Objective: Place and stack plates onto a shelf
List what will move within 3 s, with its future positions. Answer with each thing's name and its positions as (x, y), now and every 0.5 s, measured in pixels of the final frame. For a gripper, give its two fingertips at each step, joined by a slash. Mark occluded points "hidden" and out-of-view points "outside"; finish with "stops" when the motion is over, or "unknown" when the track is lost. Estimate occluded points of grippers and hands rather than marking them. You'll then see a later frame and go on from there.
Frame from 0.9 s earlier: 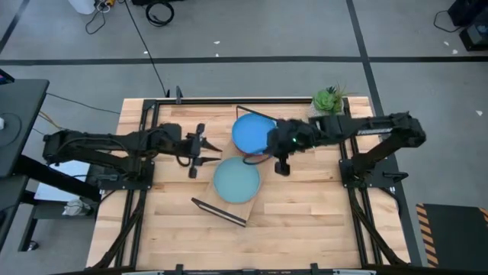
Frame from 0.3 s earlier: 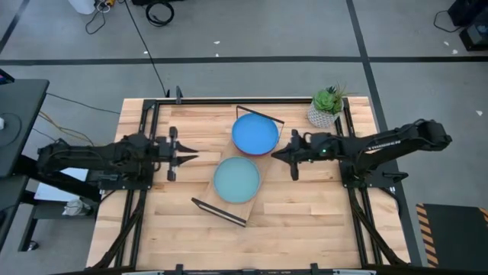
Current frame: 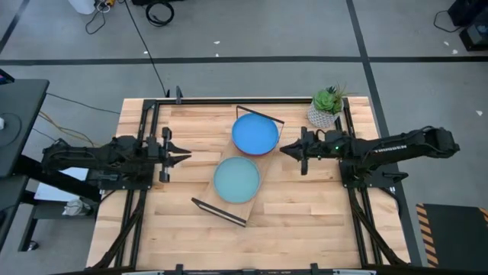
robot's left gripper: (191, 152)/(191, 155) (190, 158)/(189, 161) (187, 164)/(186, 167) stops

